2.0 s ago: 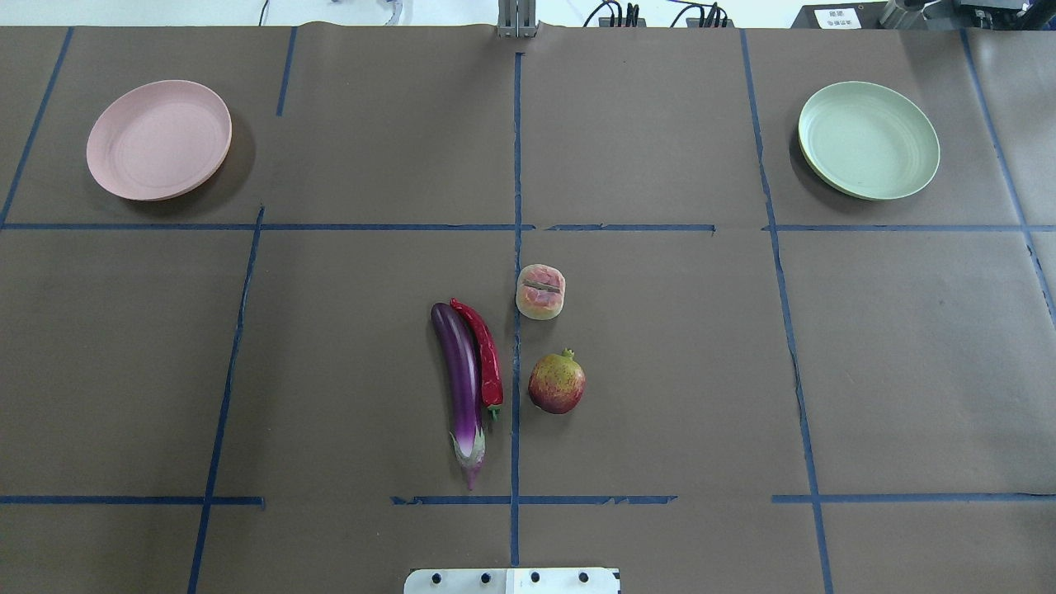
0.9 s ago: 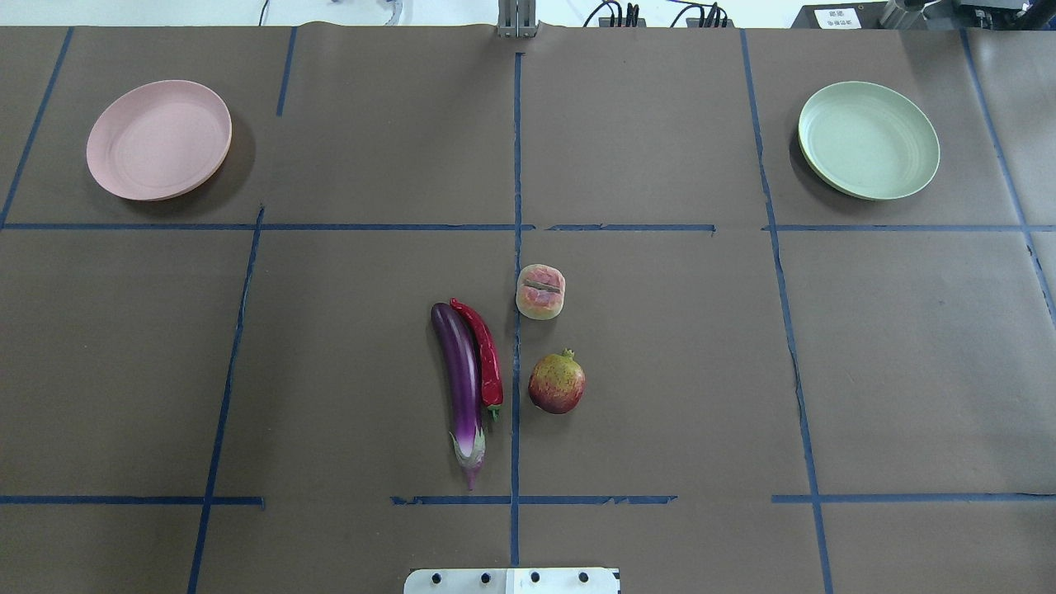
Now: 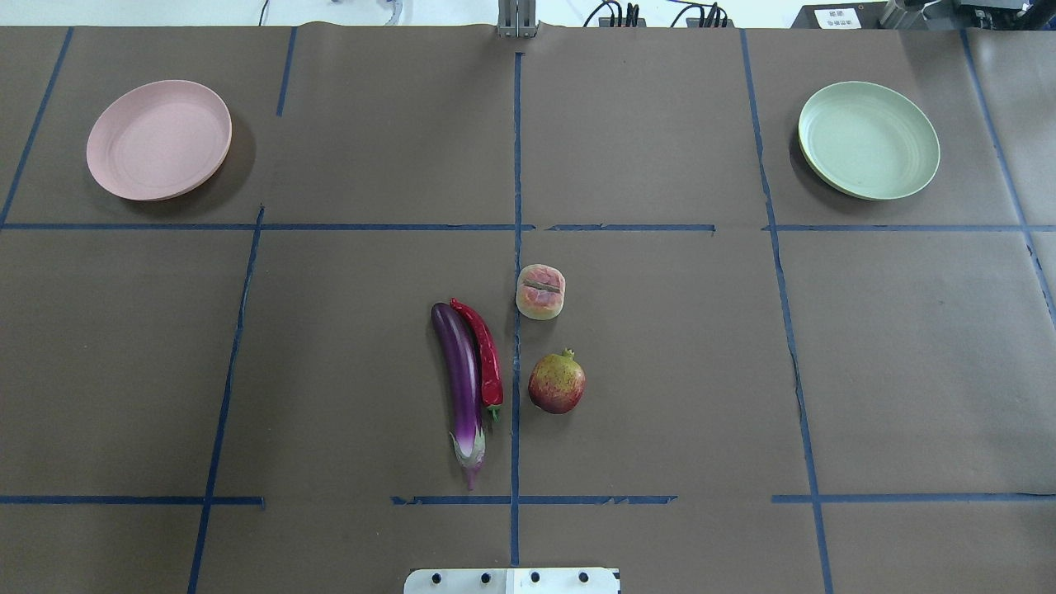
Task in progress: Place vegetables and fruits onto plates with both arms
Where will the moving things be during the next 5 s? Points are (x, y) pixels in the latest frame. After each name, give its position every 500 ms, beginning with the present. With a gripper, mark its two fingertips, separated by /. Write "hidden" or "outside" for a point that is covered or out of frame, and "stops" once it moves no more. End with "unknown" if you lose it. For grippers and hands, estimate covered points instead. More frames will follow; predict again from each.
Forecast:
robot's right gripper: outside outside outside outside (1038, 295)/outside (877, 285)/(935, 288) (688, 314)/(750, 323) (557, 337)/(625, 345) (516, 344)/(582, 353) (527, 365)/(590, 372) (529, 379)/(588, 385)

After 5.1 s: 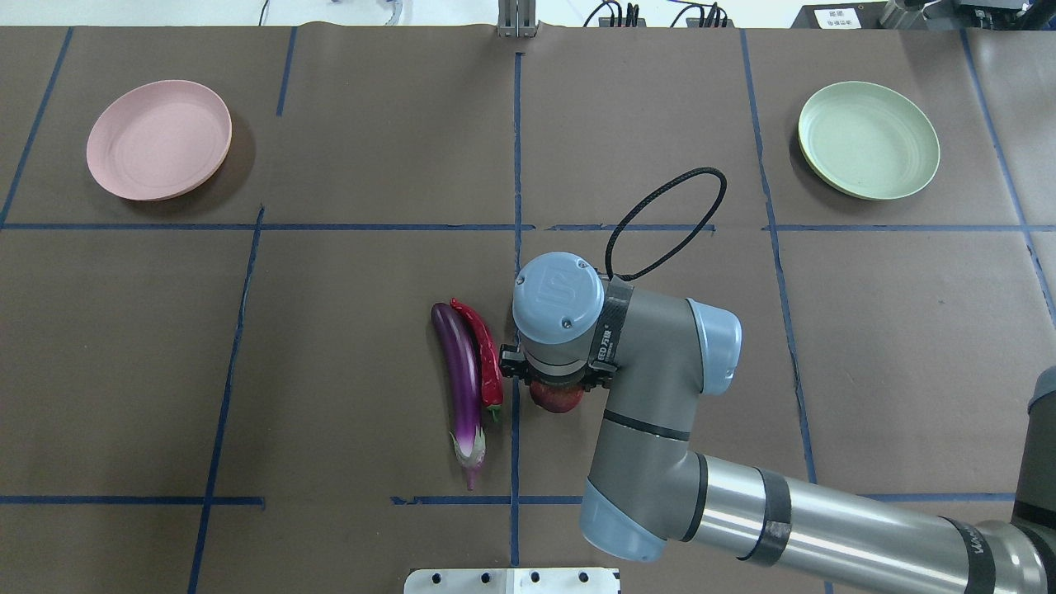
red pomegranate: (556, 383) (651, 315) (768, 230) (858, 155) (899, 155) hidden hidden hidden (906, 160) stops
robot's right gripper: (531, 377)/(588, 383) (613, 331)/(669, 336) (745, 227)/(800, 224) (829, 156)/(880, 153) (872, 161)/(922, 155) (855, 143)/(914, 138) (719, 174)/(778, 185) (574, 246)/(634, 265) (530, 268)/(590, 285) (518, 280)/(578, 295) (516, 280)/(575, 295)

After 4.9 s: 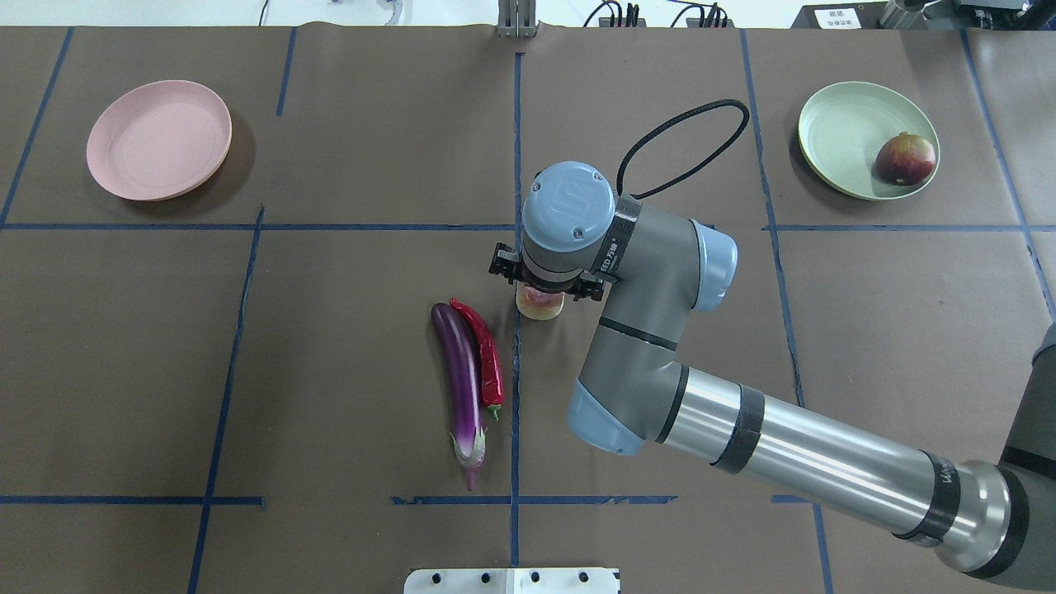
pale pink peach: (541, 292) (554, 284) (653, 228) (751, 171) (848, 134) (873, 135) stops
purple eggplant: (460, 389) (460, 389) (460, 389) (460, 389) (460, 389) (460, 389) (460, 389) (460, 389) (460, 389) (461, 389) (433, 343)
robot's left gripper: outside outside outside outside outside (34, 248)/(92, 248) (237, 283)/(303, 276) (371, 389)/(437, 392) (432, 408)/(494, 416) (443, 423)/(498, 432) (451, 410)/(474, 413)
robot's right gripper: (515, 279)/(574, 294) (517, 283)/(572, 298) (547, 270)/(590, 283) (695, 180)/(741, 185) (828, 130)/(874, 127) (858, 133)/(906, 129) (844, 108)/(905, 105) (848, 106)/(908, 107) (844, 114)/(903, 120) stops

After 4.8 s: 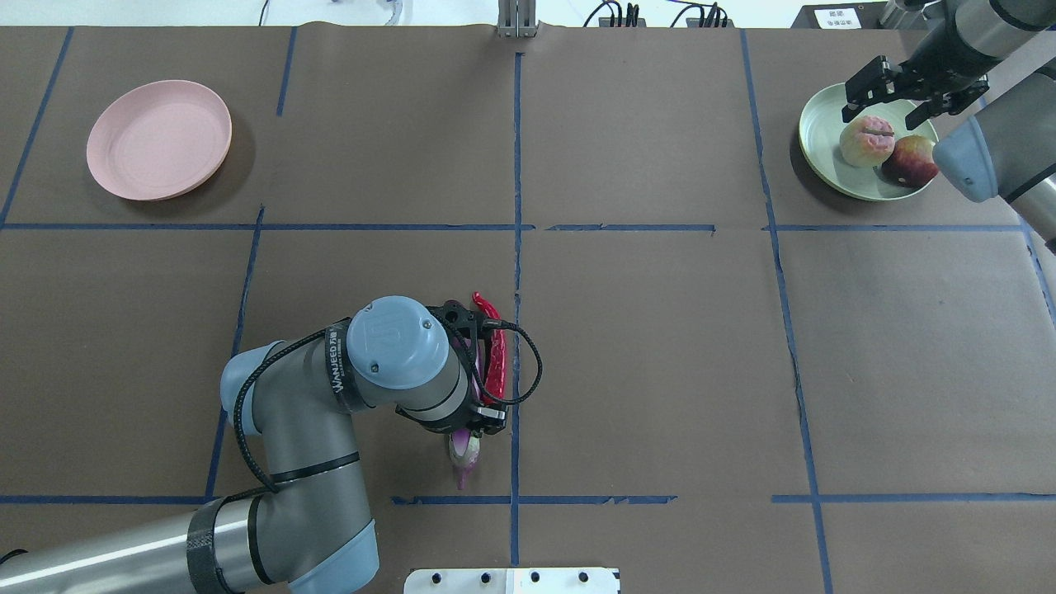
purple eggplant: (464, 389) (399, 292) (272, 152) (214, 129) (171, 114) stops
red chili pepper: (493, 353) (493, 353) (493, 353) (493, 353) (493, 353) (493, 353) (493, 353) (493, 353) (493, 353) (493, 343) (384, 219)
robot's left gripper: (453, 427)/(486, 432) (408, 341)/(428, 340) (279, 193)/(297, 188) (186, 134)/(204, 132) (146, 127)/(198, 122) (233, 170)/(290, 153) (411, 279)/(471, 270) (462, 333)/(522, 343) (469, 368)/(524, 384) (490, 374)/(508, 379) (387, 246)/(403, 245)
robot's right gripper: (845, 119)/(904, 125) (850, 124)/(908, 130) (888, 168)/(948, 174) (897, 184)/(958, 188) (890, 187)/(951, 190) (883, 191)/(943, 194) stops

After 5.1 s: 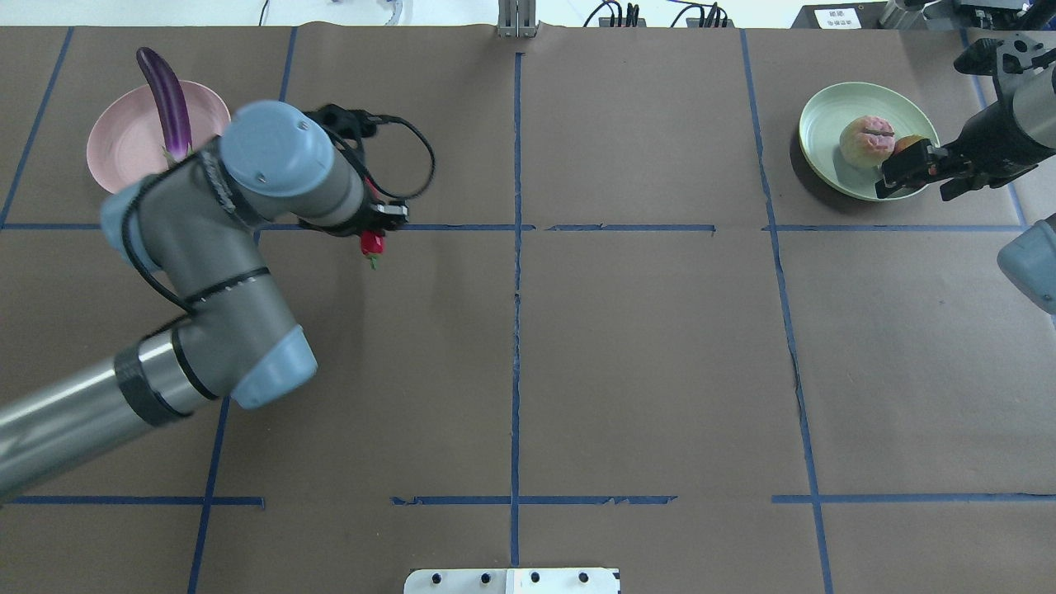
red chili pepper: (370, 203) (192, 107) (157, 126) (147, 132) stops
robot's left gripper: (365, 229)/(381, 229) (174, 120)/(191, 118) (127, 121)/(147, 120) (95, 123)/(159, 122) (11, 114)/(75, 121) outside outside outside outside outside outside
robot's right gripper: (878, 193)/(939, 195) (879, 192)/(939, 193) (878, 192)/(939, 193) (878, 189)/(939, 192) (914, 206)/(976, 209) (1012, 216)/outside outside outside outside outside outside

